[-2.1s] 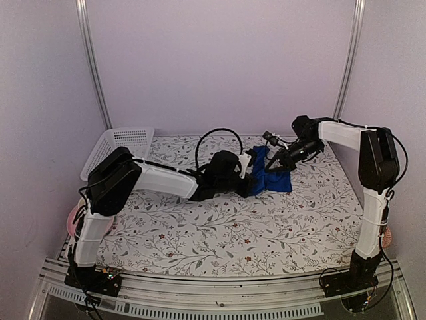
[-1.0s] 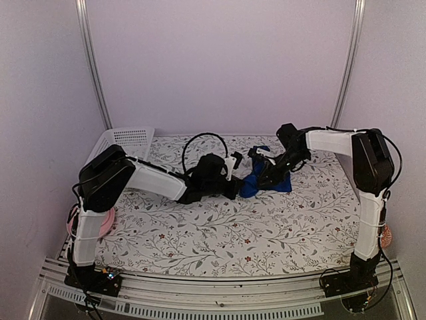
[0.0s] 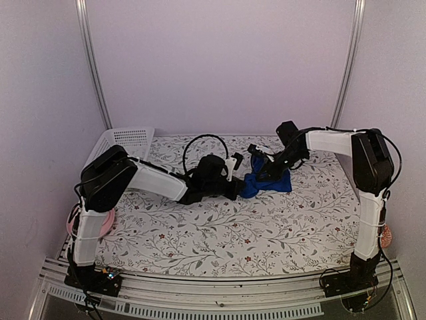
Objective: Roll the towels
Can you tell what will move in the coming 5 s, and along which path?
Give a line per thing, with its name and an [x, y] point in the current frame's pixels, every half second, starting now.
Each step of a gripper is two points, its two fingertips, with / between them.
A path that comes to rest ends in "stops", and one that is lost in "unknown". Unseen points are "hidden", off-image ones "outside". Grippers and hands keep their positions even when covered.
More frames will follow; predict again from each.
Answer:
blue towel: [266, 177] [266, 177] [265, 178] [265, 179] [264, 179] [264, 179] [265, 179] [258, 142] [261, 180] [251, 191] [251, 195]
robot's left gripper: [244, 185]/[244, 185] [245, 185]/[245, 185] [240, 192]/[240, 192] [238, 195]/[238, 195] [238, 195]/[238, 195] [239, 195]/[239, 195] [240, 194]/[240, 194] [228, 172]/[237, 176] [218, 151]/[231, 159] [238, 142]/[253, 151] [254, 165]/[261, 172]
robot's right gripper: [257, 180]/[257, 179] [258, 174]/[258, 174] [263, 165]/[264, 165] [257, 172]/[258, 165] [253, 192]/[254, 183] [253, 191]/[254, 184] [251, 188]/[251, 187] [262, 125]/[262, 124] [261, 134]/[261, 133] [257, 155]/[257, 154] [258, 164]/[258, 162]

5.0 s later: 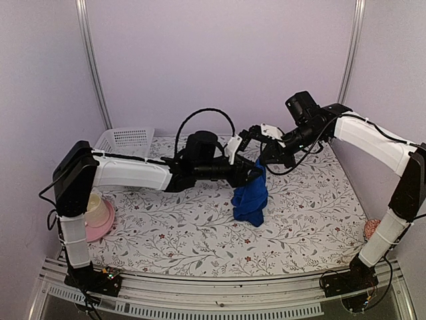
blue towel: [251, 195] [251, 193] [264, 181] [279, 169] [272, 168] [275, 165] [273, 177] [272, 175] [276, 166] [283, 172] [286, 195]
robot's left gripper: [255, 166]/[262, 172] [254, 172]/[256, 174] [251, 170]/[252, 172] [248, 192]/[248, 193] [244, 155]/[249, 164] [259, 165]/[264, 174] [267, 158]/[273, 167] [270, 172]/[270, 172] [262, 174]/[266, 181] [248, 175]/[254, 198] [259, 196]/[266, 211]
robot's right gripper: [258, 164]/[258, 162] [264, 156]/[264, 155] [272, 149]/[272, 148] [288, 129]/[289, 128] [287, 123]/[287, 122] [282, 120]/[282, 119] [279, 130]/[279, 128] [280, 129]/[280, 128] [289, 101]/[290, 100] [288, 118]/[288, 117] [293, 138]/[293, 137]

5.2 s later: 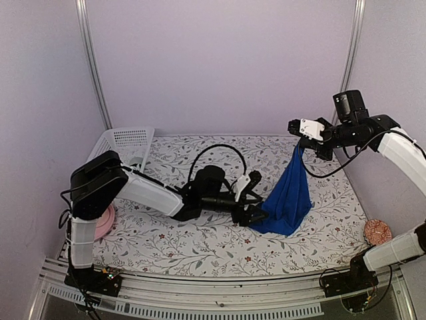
blue towel: [288, 203] [286, 205] [288, 204] [289, 203] [279, 187] [271, 189] [266, 203] [261, 204] stops
robot's left gripper: [262, 200]/[268, 215] [278, 196]/[285, 206] [284, 204]/[289, 210] [286, 209]/[287, 209] [263, 182]/[263, 182] [261, 195]/[261, 195] [238, 209]/[251, 227] [222, 202]/[230, 211] [222, 207]/[226, 213] [225, 212]/[228, 215] [230, 212]/[230, 212]
robot's right gripper: [299, 145]/[299, 144] [318, 148]/[318, 147] [319, 146]/[320, 145] [318, 147]/[318, 146] [311, 147]/[311, 146] [305, 166]/[305, 165] [305, 193]/[305, 192] [310, 183]/[310, 182] stops

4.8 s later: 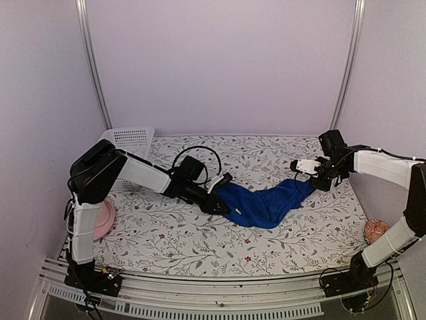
blue towel: [260, 203] [260, 203] [244, 204] [229, 205] [224, 204] [230, 199] [233, 193] [232, 195] [232, 195] [232, 195] [230, 188]
robot's left gripper: [228, 210]/[230, 212] [227, 212]/[227, 212] [192, 185]/[192, 185] [155, 187]/[155, 187] [150, 191]/[150, 191] [146, 193]/[146, 193] [142, 195]/[142, 195] [143, 193]/[143, 193] [144, 193]/[144, 193] [144, 192]/[144, 192] [141, 190]/[141, 190]
robot's right gripper: [312, 181]/[312, 180] [312, 182]/[312, 181] [275, 192]/[275, 191] [246, 205]/[244, 192] [257, 200]/[257, 173] [254, 184]/[258, 159] [271, 145]/[281, 121] [269, 155]/[279, 134] [266, 178]/[274, 163] [271, 177]/[272, 176] [279, 150]/[279, 150]

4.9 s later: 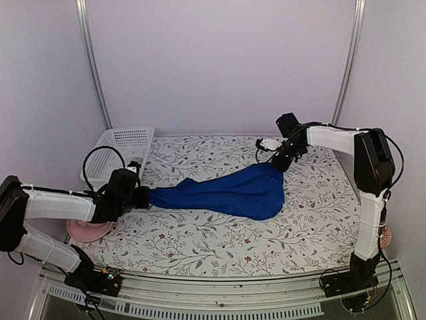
blue towel: [234, 193] [218, 172] [228, 190] stops
robot's left gripper: [144, 192]/[144, 192] [135, 182]/[135, 182] [138, 188]/[138, 188] stops
robot's right gripper: [276, 165]/[276, 165] [279, 145]/[279, 144] [270, 183]/[270, 182] [271, 182]/[279, 162] [273, 171]/[284, 148] [265, 178]/[279, 156] [262, 197]/[274, 171] [261, 217]/[268, 195] [268, 206]/[275, 191] [280, 197]/[281, 195] [272, 196]/[272, 195]

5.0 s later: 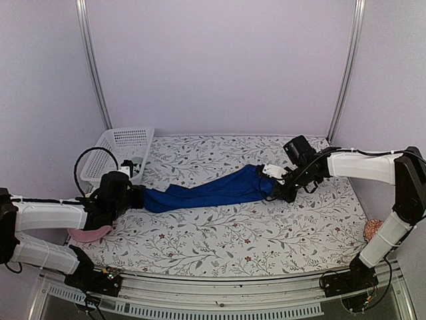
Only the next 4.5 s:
blue towel: [229, 189] [229, 189] [229, 189] [229, 189] [229, 189] [229, 189] [229, 189] [231, 188] [235, 182] [239, 177]
robot's left gripper: [140, 189]/[140, 189] [142, 189]/[142, 189] [142, 190]/[142, 190] [143, 190]/[143, 190] [143, 190]/[143, 190] [144, 190]/[144, 190] [145, 190]/[145, 190] [147, 191]/[147, 191] [158, 170]/[158, 170] [131, 133]/[131, 133]
robot's right gripper: [272, 195]/[272, 194] [282, 196]/[286, 192] [282, 190]/[288, 184] [276, 189]/[283, 182] [278, 197]/[288, 183] [283, 188]/[290, 178] [284, 194]/[288, 189] [289, 190]/[290, 189] [316, 147]/[316, 146] [345, 120]/[346, 119]

